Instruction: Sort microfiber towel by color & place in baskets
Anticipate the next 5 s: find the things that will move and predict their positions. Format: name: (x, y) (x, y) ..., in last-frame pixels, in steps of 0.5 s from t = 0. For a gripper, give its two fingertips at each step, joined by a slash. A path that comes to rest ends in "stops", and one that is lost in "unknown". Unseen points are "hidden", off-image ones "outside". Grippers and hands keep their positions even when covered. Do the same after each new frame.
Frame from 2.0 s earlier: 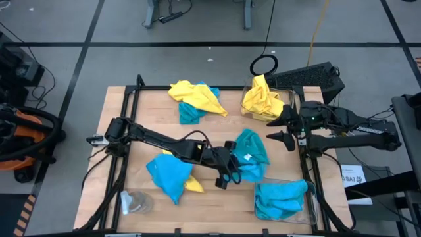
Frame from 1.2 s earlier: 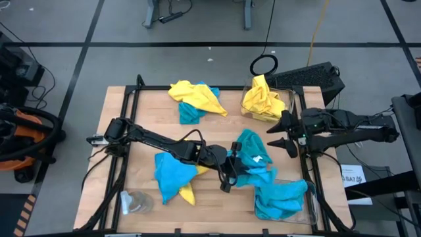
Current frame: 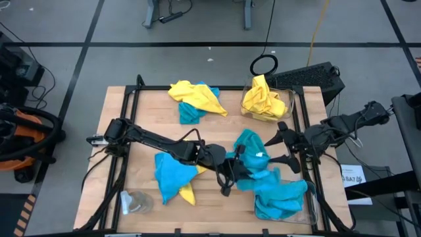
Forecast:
light blue towel with tag: (257, 175) (254, 168) (252, 164) (250, 162) (253, 167) (256, 173) (266, 181) (296, 193) (300, 197) (296, 200) (289, 200)
robot's left gripper: (255, 178)/(255, 179) (258, 172)/(258, 173) (258, 165)/(258, 166) (258, 167)/(258, 168) (260, 167)/(259, 171) (255, 164)/(253, 174) (232, 160)/(229, 174) (227, 160)/(224, 174) stops
robot's right gripper: (268, 161)/(264, 147) (268, 173)/(263, 158) (257, 174)/(254, 158) (251, 170)/(249, 155) (250, 166)/(249, 163) (255, 167)/(255, 166) (277, 182)/(277, 181) (299, 192)/(298, 192) (294, 200)/(293, 199) (285, 206)/(284, 205) (281, 206)/(281, 204)

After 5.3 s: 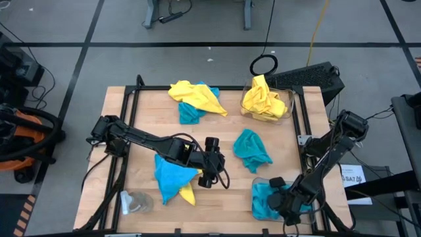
light blue towel with tag: (285, 201) (280, 204) (275, 208) (274, 208) (271, 204) (267, 203) (266, 204) stops
clear plastic basket: (283, 201) (280, 205) (277, 208) stops
crumpled turquoise towel: (276, 201) (271, 203) (267, 206) stops
robot's left gripper: (224, 157)/(221, 171) (223, 156)/(221, 170) (223, 156)/(221, 170) (247, 175)/(244, 189) (259, 188)/(255, 202) (261, 187)/(257, 201) (256, 196)/(252, 205) (258, 194)/(255, 201) (254, 199)/(254, 200) (253, 200)/(253, 200) (251, 193)/(247, 202)
robot's right gripper: (275, 208)/(274, 205) (277, 220)/(273, 209) (282, 219)/(278, 207) (279, 217)/(275, 204) (273, 211)/(269, 199) (265, 207)/(262, 195) (263, 205)/(260, 193) (262, 204)/(260, 192) (264, 206)/(261, 193) (265, 205)/(263, 198) (264, 204)/(264, 204)

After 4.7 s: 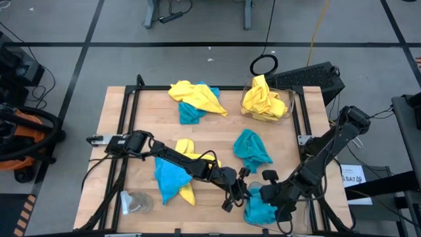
teal towel: (252, 150) (252, 150) (252, 150) (252, 150) (252, 150) (252, 150) (251, 150) (249, 152) (251, 160) (255, 175) (279, 195)
robot's left gripper: (253, 199)/(252, 201) (249, 189)/(243, 201) (242, 177)/(236, 190) (235, 174)/(229, 186) (229, 171)/(225, 183) stops
robot's right gripper: (263, 202)/(263, 202) (265, 204)/(265, 204) (267, 210)/(267, 209) (272, 214)/(269, 205) (269, 183)/(268, 172) (259, 172)/(259, 159) (258, 167)/(257, 153) (257, 165)/(257, 160) (256, 162)/(256, 162) (263, 171)/(263, 171) (289, 190)/(289, 190)

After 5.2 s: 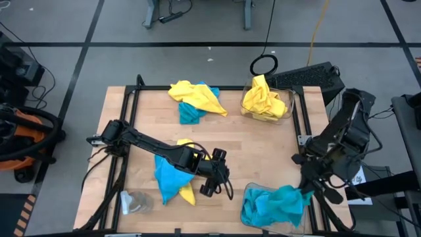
teal towel: (290, 203) (295, 208) (292, 211) (289, 214) (286, 216) (283, 217) stops
robot's left gripper: (227, 169)/(223, 181) (228, 168)/(225, 181) (231, 163)/(228, 176) (231, 160)/(229, 172) (231, 160)/(230, 172) (231, 159)/(230, 172) (231, 159)/(229, 172) (227, 158)/(224, 170) (208, 153)/(205, 164) stops
robot's right gripper: (297, 195)/(297, 195) (303, 203)/(303, 203) (294, 215)/(294, 215) (286, 223)/(286, 223) (286, 223)/(285, 223) (286, 224)/(282, 219) (293, 228)/(286, 220) (284, 215)/(278, 205) (271, 193)/(268, 184) (266, 186)/(264, 177) (265, 186)/(263, 176)

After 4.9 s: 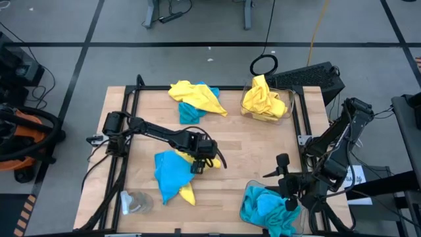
bright blue towel: (172, 174) (173, 174) (178, 173) (192, 170) (201, 168) (199, 170) (196, 173) stops
large yellow towel: (193, 175) (193, 176) (196, 175) (204, 166) (213, 153) (214, 153) (214, 154) (215, 152) (215, 147) (231, 131) (260, 105)
small yellow towel: (185, 152) (186, 152) (187, 152) hidden (232, 146) stops
robot's left gripper: (206, 153)/(204, 164) (206, 161)/(205, 162) (210, 158)/(210, 158) (211, 144)/(211, 144) (205, 141)/(205, 141) (208, 144)/(208, 144) (216, 146)/(216, 146) (218, 145)/(218, 145) (215, 142)/(215, 145) (204, 142)/(205, 155) (205, 151)/(206, 163)
robot's right gripper: (265, 186)/(263, 177) (264, 186)/(262, 176) (261, 182)/(260, 173) (248, 176)/(249, 167) (230, 167)/(232, 158) (217, 160)/(219, 151) (203, 161)/(204, 152) (198, 163)/(198, 155) (200, 154)/(200, 154) (228, 125)/(228, 125) (266, 94)/(266, 94)

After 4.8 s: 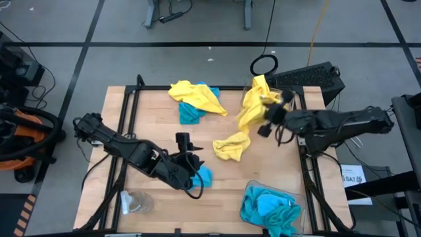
large yellow towel: (254, 112) (270, 94) (270, 92) (270, 94) (270, 97) (270, 99) (269, 103) stops
robot's left gripper: (203, 148)/(204, 161) (208, 158)/(208, 170) (211, 163)/(211, 175) (210, 165)/(210, 177) (210, 166)/(209, 177) (212, 166)/(211, 178) (211, 166)/(210, 177) (213, 163)/(212, 175) (215, 162)/(214, 173) stops
robot's right gripper: (256, 104)/(256, 104) (275, 85)/(275, 85) (284, 81)/(284, 81) (281, 88)/(281, 88) (279, 102)/(279, 102) (278, 106)/(279, 104) (278, 109)/(284, 104) (279, 107)/(285, 102) (280, 113)/(285, 108) (289, 113)/(294, 109) (282, 110)/(287, 106)

